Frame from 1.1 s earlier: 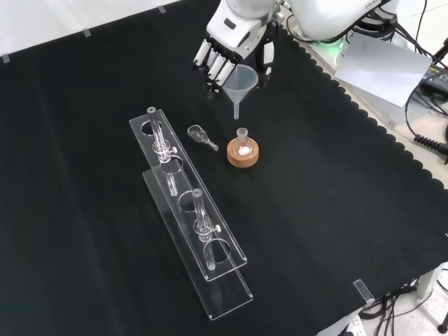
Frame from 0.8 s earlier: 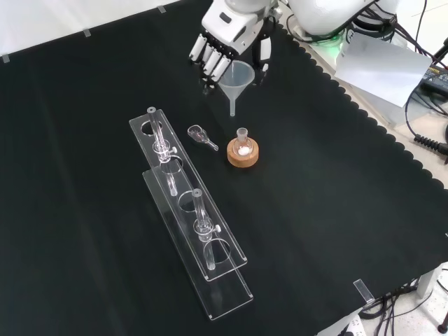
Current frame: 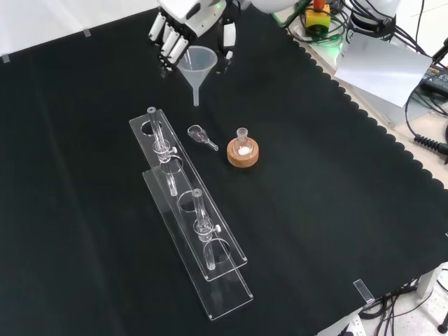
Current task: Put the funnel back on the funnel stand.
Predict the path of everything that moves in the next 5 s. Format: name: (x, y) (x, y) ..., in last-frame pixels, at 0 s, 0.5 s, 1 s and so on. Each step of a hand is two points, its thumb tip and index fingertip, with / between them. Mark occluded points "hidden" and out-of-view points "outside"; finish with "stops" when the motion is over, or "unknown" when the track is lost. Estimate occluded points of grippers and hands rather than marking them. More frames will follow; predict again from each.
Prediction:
translucent plastic funnel: (197, 68) (179, 70) (162, 77) (155, 84) (148, 91) (147, 101) (147, 109) (148, 119) stops
white five-fingered robot hand: (220, 72)/(165, 75) (203, 75)/(145, 78) (187, 82)/(127, 85) (180, 89)/(121, 93) (173, 96)/(115, 102) (171, 104)/(114, 112) (171, 107)/(111, 117) (178, 101)/(114, 110) (195, 79)/(129, 81) (217, 46)/(152, 42) (244, 21)/(181, 12)

